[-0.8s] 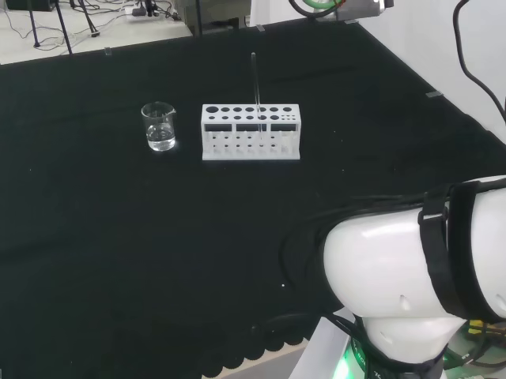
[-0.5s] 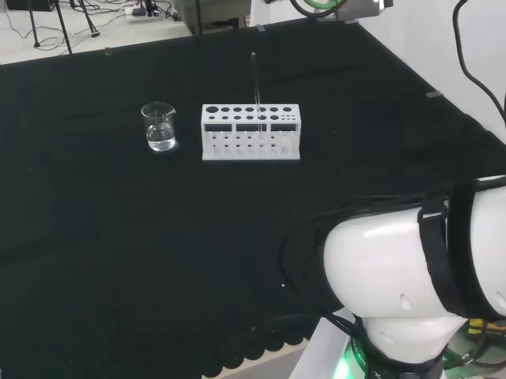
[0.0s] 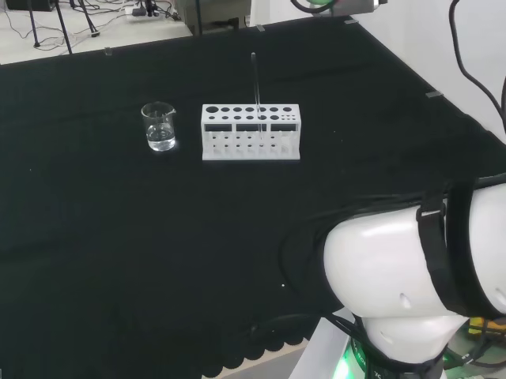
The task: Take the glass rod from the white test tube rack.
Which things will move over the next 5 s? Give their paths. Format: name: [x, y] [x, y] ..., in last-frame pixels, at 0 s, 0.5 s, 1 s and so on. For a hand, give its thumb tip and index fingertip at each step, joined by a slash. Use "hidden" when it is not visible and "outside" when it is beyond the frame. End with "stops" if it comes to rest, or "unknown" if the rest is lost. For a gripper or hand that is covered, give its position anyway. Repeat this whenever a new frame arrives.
white and grey robot hand: outside outside outside outside [284, 21]/[232, 7] [290, 29]/[239, 15] [288, 47]/[240, 35] [284, 62]/[238, 53] [281, 69]/[240, 62] [279, 73]/[246, 66] [277, 77]/[251, 71]

